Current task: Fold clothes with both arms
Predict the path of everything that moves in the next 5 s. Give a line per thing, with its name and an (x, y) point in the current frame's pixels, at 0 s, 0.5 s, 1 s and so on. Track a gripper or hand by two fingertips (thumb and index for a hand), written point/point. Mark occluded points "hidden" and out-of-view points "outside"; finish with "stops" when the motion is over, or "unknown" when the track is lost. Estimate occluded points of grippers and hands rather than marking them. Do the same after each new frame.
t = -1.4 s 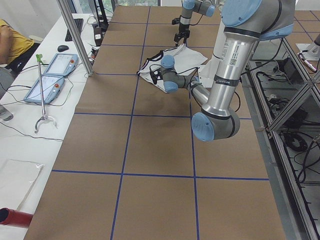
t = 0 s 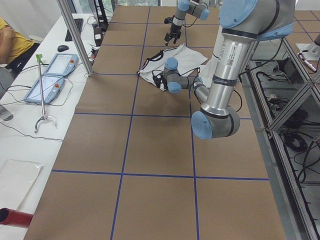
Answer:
white T-shirt with black trim: (171, 67) (169, 68) (163, 69) (156, 71) (149, 74) stops
robot's left gripper: (165, 88)/(165, 88) (159, 88)/(158, 88) (134, 85)/(134, 85) (116, 78)/(116, 78) (114, 76)/(114, 71) (122, 79)/(121, 71) stops
robot's right gripper: (167, 46)/(174, 45) (166, 47)/(174, 45) (166, 47)/(173, 45) (166, 48)/(173, 46) (166, 52)/(173, 50) (174, 61)/(176, 55) (178, 66)/(177, 59) (180, 68)/(177, 60) (176, 64)/(173, 56) (172, 57)/(169, 49) (165, 58)/(163, 50)

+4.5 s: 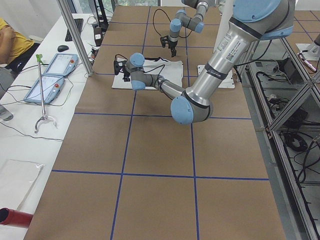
robot's right gripper: (173, 57)/(170, 49) (166, 57)/(164, 49) (157, 65)/(156, 56) (152, 65)/(151, 57) (151, 60)/(149, 52) (153, 56)/(153, 48) (162, 60)/(167, 54) (168, 64)/(176, 61) (172, 65)/(180, 63) (174, 66)/(182, 63) (176, 66)/(183, 64)

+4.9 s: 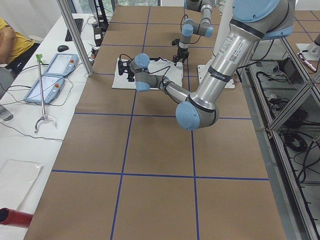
white T-shirt with black trim: (148, 74) (148, 74) (148, 74) (149, 74) (150, 74) (150, 74) (150, 74) (150, 74) (150, 74) (151, 73) (155, 72)
robot's left gripper: (128, 79)/(127, 70) (128, 79)/(127, 70) (128, 78)/(127, 70) (131, 76)/(130, 68) (154, 78)/(151, 70) (180, 82)/(175, 76) (185, 89)/(181, 83) (187, 89)/(182, 84) (187, 89)/(183, 84) (185, 87)/(183, 86) (183, 84)/(183, 84)
robot's right gripper: (175, 66)/(183, 64) (177, 66)/(183, 64) (179, 66)/(180, 65) (180, 64)/(181, 64) (180, 63)/(181, 62) stops

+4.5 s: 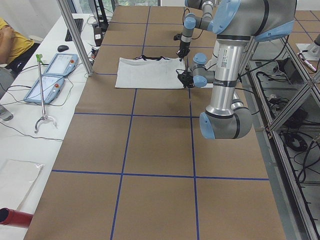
white T-shirt with black trim: (150, 74) (154, 73) (158, 72) (160, 71) (159, 70) (156, 70) (153, 70) stops
robot's left gripper: (185, 88)/(183, 86) (183, 84)/(183, 84) (188, 78)/(187, 78) (196, 69)/(196, 69) (186, 64)/(186, 64) (173, 66)/(173, 65) (161, 66)/(161, 66) (152, 71)/(152, 71) (135, 78)/(134, 75) (126, 81)/(124, 74) (128, 81)/(127, 74)
robot's right gripper: (181, 62)/(181, 61) (181, 61)/(182, 61) (186, 59)/(187, 59) (192, 53)/(193, 53) (181, 47)/(182, 47) (167, 47)/(168, 47) (157, 48)/(158, 48) (152, 50)/(153, 50) (138, 55)/(142, 54) (126, 51)/(134, 48) (128, 46)/(134, 42)

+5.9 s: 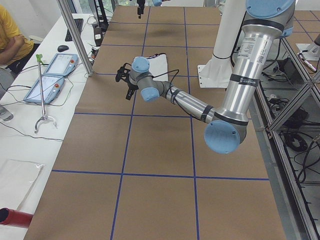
human hand: (20, 35)/(24, 38) (26, 39)/(32, 41) (31, 42)/(36, 43) (35, 44)/(38, 45) (33, 45)/(37, 46) (32, 46)/(36, 48) (31, 46)/(36, 48) (31, 46)/(35, 48) (32, 48)/(35, 49) (32, 50)/(35, 50) (32, 52)/(35, 51)
robot's left gripper: (128, 98)/(133, 88) (123, 123)/(132, 111) (120, 139)/(130, 126) (124, 155)/(132, 139) (125, 168)/(132, 151) (129, 173)/(135, 155) (129, 171)/(135, 154) (129, 170)/(136, 152) (128, 170)/(135, 152) (128, 169)/(134, 152) (130, 171)/(136, 154)
robot's right gripper: (140, 19)/(142, 15) (147, 8)/(148, 4) (152, 6)/(153, 2) (157, 7)/(157, 2) stops

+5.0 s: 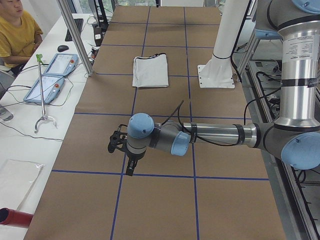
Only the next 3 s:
human hand: (33, 52)/(35, 52) (32, 49)/(36, 49) (32, 46)/(36, 47) (32, 43)/(37, 45) (33, 43)/(37, 45) stops
robot's left gripper: (130, 172)/(136, 154) (137, 177)/(139, 158) (138, 181)/(140, 162) (143, 180)/(144, 162) (146, 176)/(148, 157) (144, 177)/(146, 158) (141, 175)/(144, 157)

